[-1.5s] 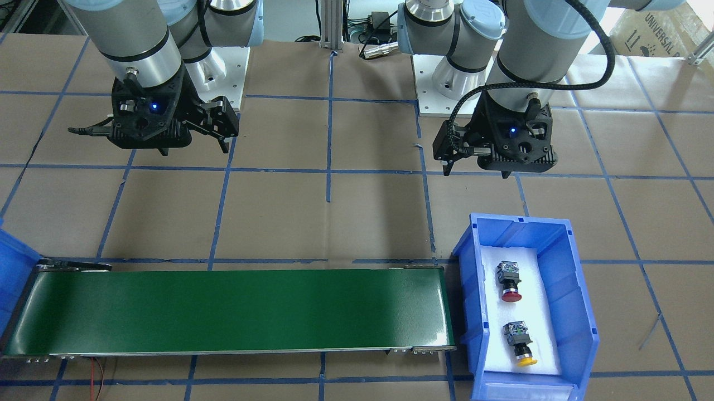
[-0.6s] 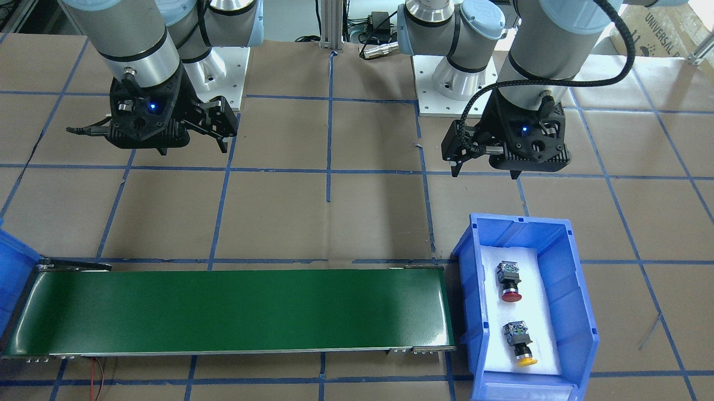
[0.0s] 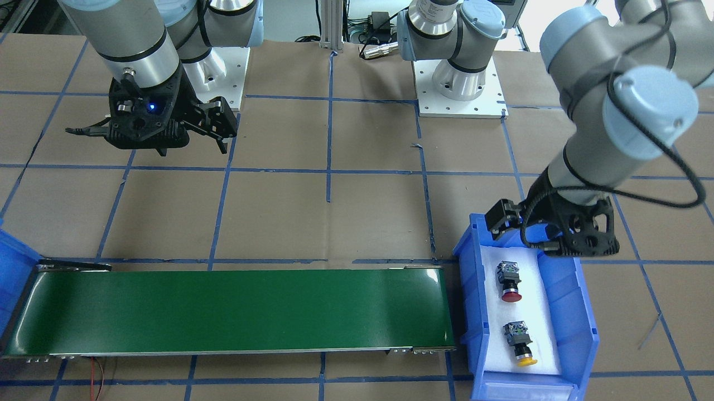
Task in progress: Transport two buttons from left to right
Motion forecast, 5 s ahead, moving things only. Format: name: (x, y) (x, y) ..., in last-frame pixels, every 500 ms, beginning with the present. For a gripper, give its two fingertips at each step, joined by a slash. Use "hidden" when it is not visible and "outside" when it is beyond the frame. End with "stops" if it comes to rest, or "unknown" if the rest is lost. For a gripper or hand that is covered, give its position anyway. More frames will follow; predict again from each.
red push button: (509, 281) (509, 281) (509, 281) (507, 281) (498, 283) (490, 286) (457, 291) (418, 297) (379, 303) (377, 302) (371, 302)
robot's left gripper: (545, 236)/(496, 237) (554, 284)/(509, 286) (531, 284)/(491, 286) (520, 281)/(488, 282) (525, 278)/(507, 279) (515, 281)/(494, 281) (433, 295)/(412, 295) (401, 295)/(382, 295) (397, 298)/(377, 298) (415, 303)/(370, 302) (503, 289)/(449, 287)

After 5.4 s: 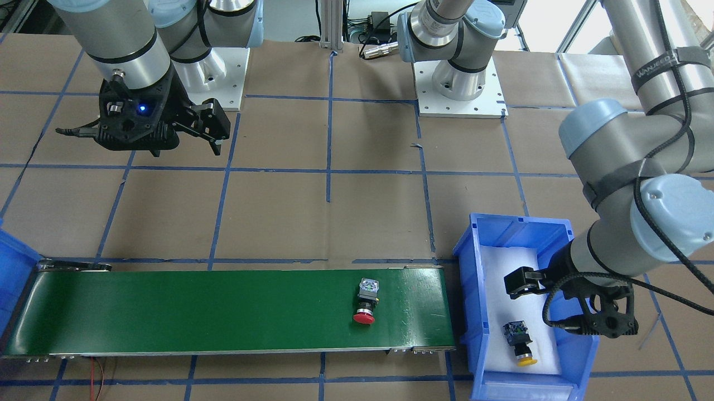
red push button: (366, 302) (359, 302) (352, 302) (345, 302) (338, 302) (331, 302) (323, 302) (316, 302) (309, 302) (302, 302) (296, 303)
yellow push button: (519, 343) (519, 343) (519, 343) (519, 343) (520, 339) (530, 306) hidden hidden (411, 306) (406, 307) (402, 307)
robot's left gripper: (560, 293)/(511, 293) (544, 307)/(501, 307) (543, 323)/(502, 324) (539, 334)/(499, 335) (530, 335)/(510, 336) (543, 298)/(522, 298) (475, 272)/(453, 271) (429, 292)/(408, 291) (420, 296)/(400, 294) (432, 298)/(398, 295) (449, 268)/(397, 264)
robot's right gripper: (217, 151)/(161, 153) (212, 151)/(156, 152) (203, 153)/(147, 152) stops

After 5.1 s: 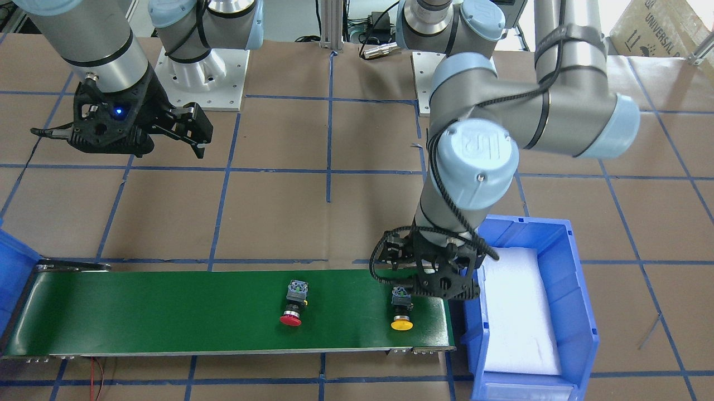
red push button: (295, 303) (288, 303) (282, 303) (274, 303) (264, 303) (257, 303) (249, 303) (242, 304) (235, 304) (228, 304) (221, 304)
yellow push button: (402, 307) (395, 307) (389, 307) (381, 307) (371, 307) (364, 307) (357, 307) (350, 308) (343, 309) (336, 309) (330, 309)
robot's left gripper: (453, 257)/(399, 253) (468, 200)/(413, 197) (473, 176)/(421, 173) (476, 172)/(424, 169) (477, 172)/(425, 169) (476, 172)/(424, 168) (476, 171)/(424, 168) (475, 171)/(423, 167) (475, 171)/(424, 168) (481, 173)/(429, 170) (481, 173)/(429, 170)
robot's right gripper: (201, 153)/(145, 152) (202, 155)/(146, 154) (202, 154)/(146, 154) (202, 155)/(146, 154) (202, 155)/(146, 154) (201, 155)/(145, 154) (202, 156)/(146, 155) (203, 195)/(148, 195) (211, 257)/(159, 256) (220, 288)/(169, 288) (227, 299)/(179, 297)

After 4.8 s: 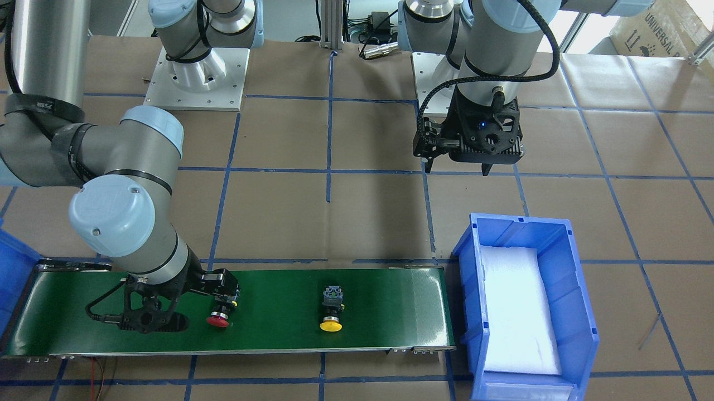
red push button: (223, 304) (218, 304) (211, 304) (201, 307) (186, 312) (171, 318) (164, 321) hidden hidden hidden hidden
yellow push button: (331, 309) (327, 309) (320, 309) (312, 309) (306, 309) (300, 309) (293, 310) (287, 310) (278, 310) (271, 310) (265, 310)
robot's right gripper: (225, 296)/(175, 295) (235, 302)/(187, 299) (235, 304)/(188, 300) (231, 294)/(186, 291) (213, 287)/(187, 286) (193, 297)/(170, 297) (96, 302)/(69, 302) outside outside outside outside

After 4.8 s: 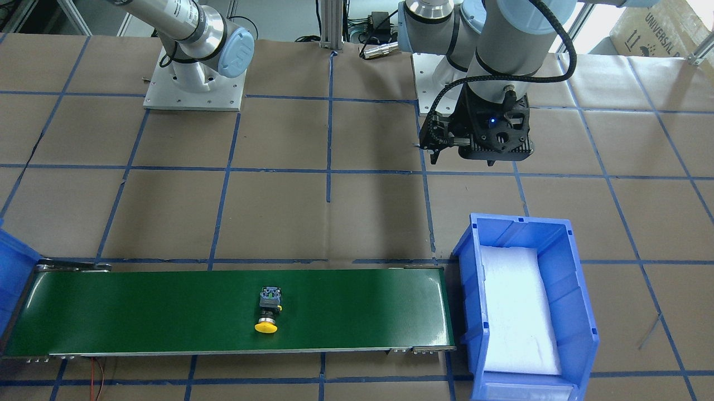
yellow push button: (268, 310) (260, 310) (252, 310) (245, 310) (238, 310) (230, 311) (224, 311) (219, 311) (204, 313) (189, 315) (173, 318)
robot's right gripper: outside outside outside outside outside (77, 264)/(19, 275) (187, 267)/(133, 275) (229, 288)/(179, 295) (239, 305)/(194, 307) (221, 305)/(191, 306) (198, 308)/(176, 308)

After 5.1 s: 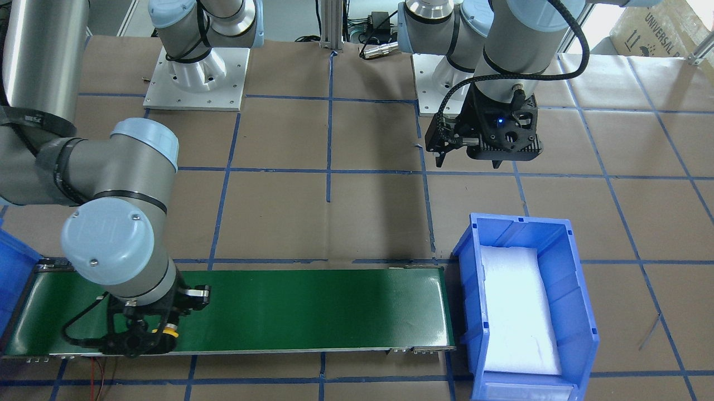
yellow push button: (170, 319) (38, 330) hidden hidden hidden hidden hidden hidden hidden hidden hidden
robot's right gripper: (186, 309)/(163, 310) (63, 320)/(34, 322) outside outside outside outside outside outside (59, 250)/outside (171, 169)/(109, 183) (197, 145)/(138, 156)

